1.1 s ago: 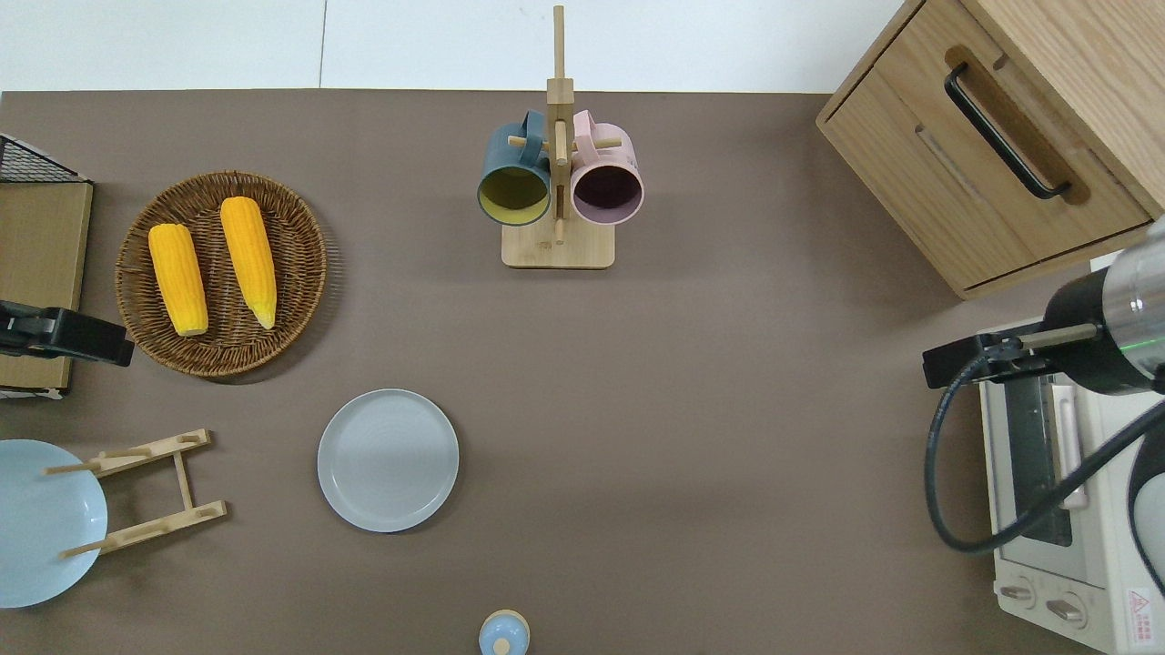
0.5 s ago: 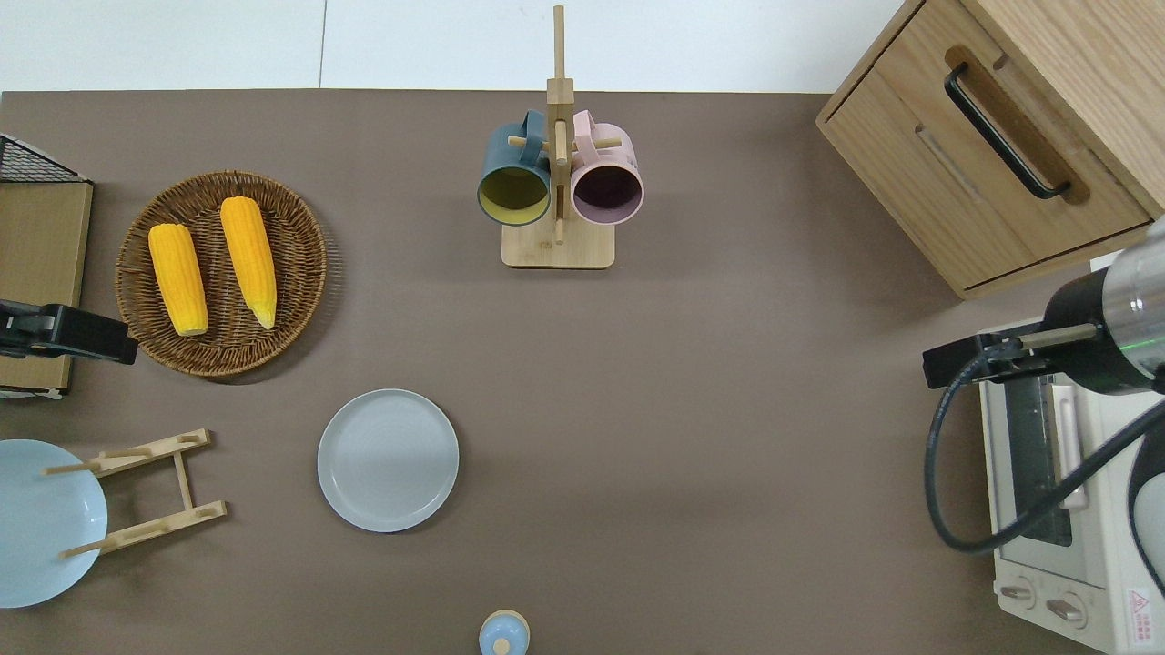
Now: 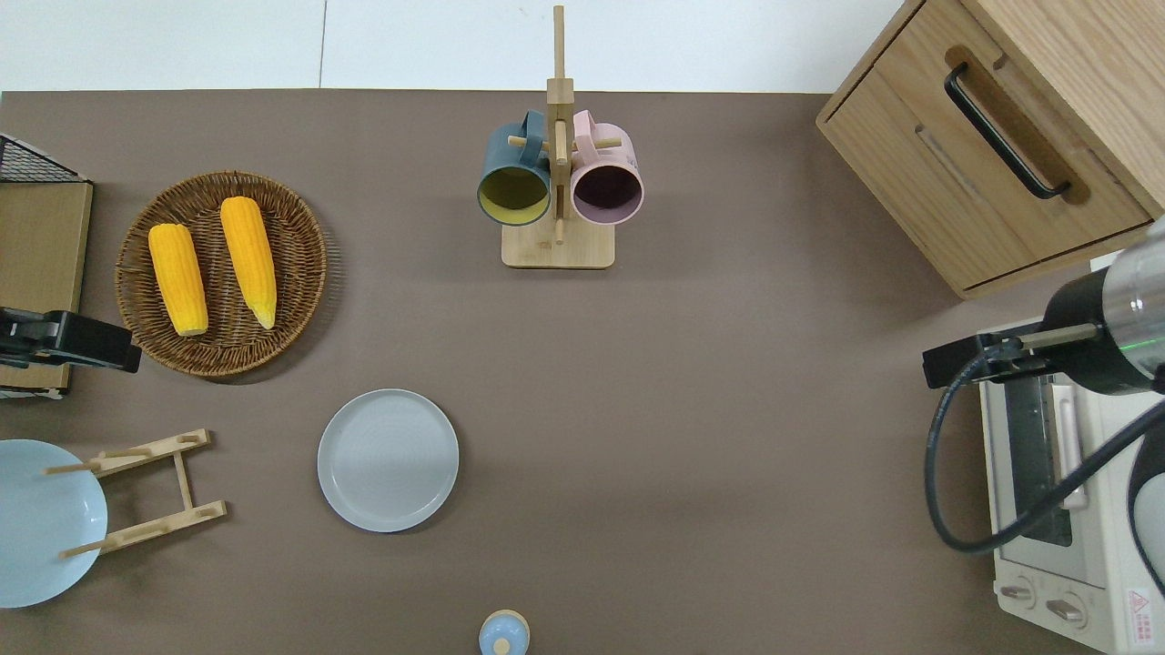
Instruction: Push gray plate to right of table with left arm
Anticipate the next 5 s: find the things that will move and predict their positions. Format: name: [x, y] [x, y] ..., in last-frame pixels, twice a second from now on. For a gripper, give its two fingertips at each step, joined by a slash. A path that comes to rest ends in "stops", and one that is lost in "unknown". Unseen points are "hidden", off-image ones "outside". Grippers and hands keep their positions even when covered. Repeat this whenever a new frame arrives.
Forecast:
gray plate: [388, 460] [388, 460] [388, 460] [388, 460] [388, 460] [388, 460] [388, 460] [397, 459] [399, 458] [400, 457] [488, 448]
robot's left gripper: [136, 374]/[36, 371] [199, 404]/[109, 400] [276, 418]/[199, 413] [313, 434]/[243, 429] [335, 453]/[270, 454] [363, 455]/[300, 463] [363, 456]/[303, 464] [346, 461]/[327, 463] [338, 461]/[335, 461] [362, 461]/[359, 461] [429, 463]/[427, 464]

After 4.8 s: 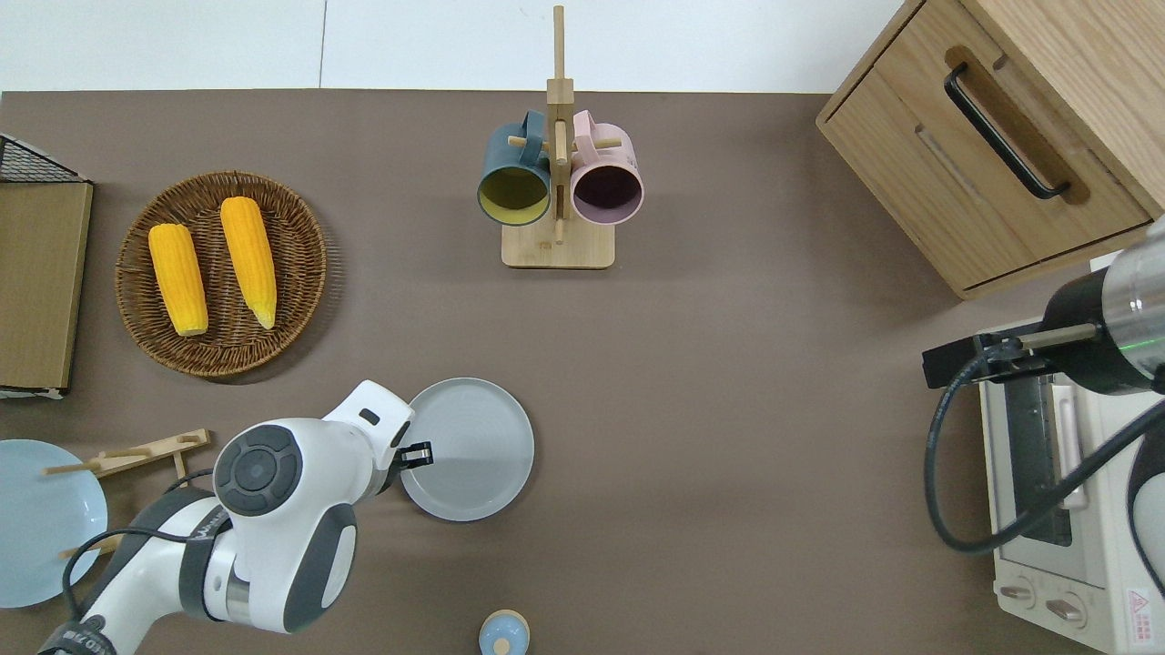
gray plate: [464, 449] [521, 445] [557, 440] [615, 427] [653, 435] [672, 449] [683, 455] stops
robot's left gripper: [405, 462]/[403, 462] [463, 462]/[461, 462] [516, 458]/[514, 458] [564, 450]/[561, 451] [593, 457]/[591, 458] [619, 476]/[617, 477] [626, 480]/[624, 481] [629, 484]/[613, 490] [642, 473]/[580, 498] [563, 462]/[487, 480] [408, 422]/[318, 434]

